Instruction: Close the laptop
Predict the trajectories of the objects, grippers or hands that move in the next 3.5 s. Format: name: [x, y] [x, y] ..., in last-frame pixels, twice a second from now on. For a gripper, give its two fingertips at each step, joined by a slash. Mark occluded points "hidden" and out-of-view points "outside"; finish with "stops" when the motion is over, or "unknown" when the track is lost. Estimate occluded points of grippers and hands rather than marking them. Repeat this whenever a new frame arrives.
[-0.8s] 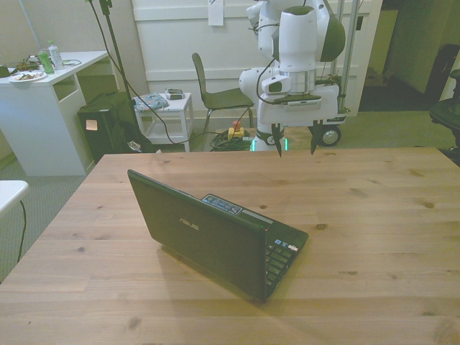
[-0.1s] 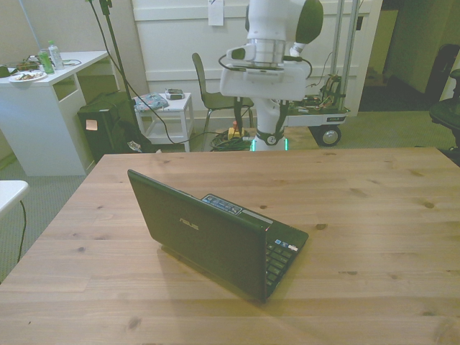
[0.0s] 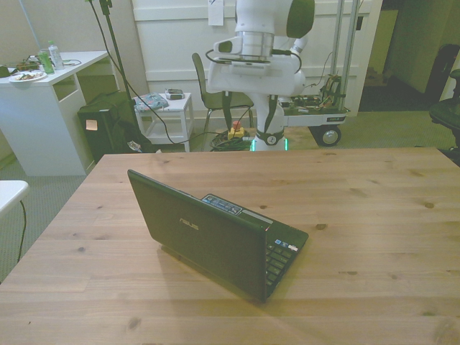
black ASUS laptop: [218, 234] [218, 234] [218, 234] [218, 234] [218, 234] [219, 234] [220, 232] [225, 226]
gripper: [232, 131]/[264, 133] [163, 112]/[196, 118] [102, 111]/[136, 120] [87, 145]/[125, 157] [103, 170]/[143, 180] [127, 179]/[151, 184] [164, 199]/[169, 200] [246, 225]/[246, 225]

